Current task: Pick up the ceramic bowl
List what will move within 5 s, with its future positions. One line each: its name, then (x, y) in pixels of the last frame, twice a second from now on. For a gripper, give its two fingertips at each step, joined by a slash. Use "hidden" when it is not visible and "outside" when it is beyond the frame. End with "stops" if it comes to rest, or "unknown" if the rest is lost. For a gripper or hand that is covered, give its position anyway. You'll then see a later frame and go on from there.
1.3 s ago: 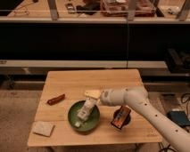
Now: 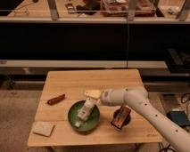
robot's right gripper: (97, 102)/(84, 95) (97, 102)/(84, 95) (100, 102)/(85, 95) (107, 101)/(90, 94) (108, 101)/(91, 95) (108, 106)/(91, 102) (102, 109)/(91, 107) (104, 109)/(93, 107) (102, 111)/(92, 110) (103, 113)/(92, 112) (102, 115)/(91, 114)

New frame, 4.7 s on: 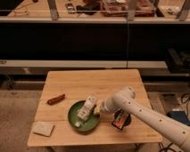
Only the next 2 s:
green ceramic bowl: (84, 116) (84, 116) (83, 116) (82, 112) (80, 106)
white drink carton: (86, 110) (86, 110) (86, 109) (85, 105) (83, 99)
robot's right gripper: (103, 114)/(92, 113) (101, 116)/(91, 114) (96, 116)/(94, 116) (94, 111)/(93, 111) (94, 106)/(93, 106)

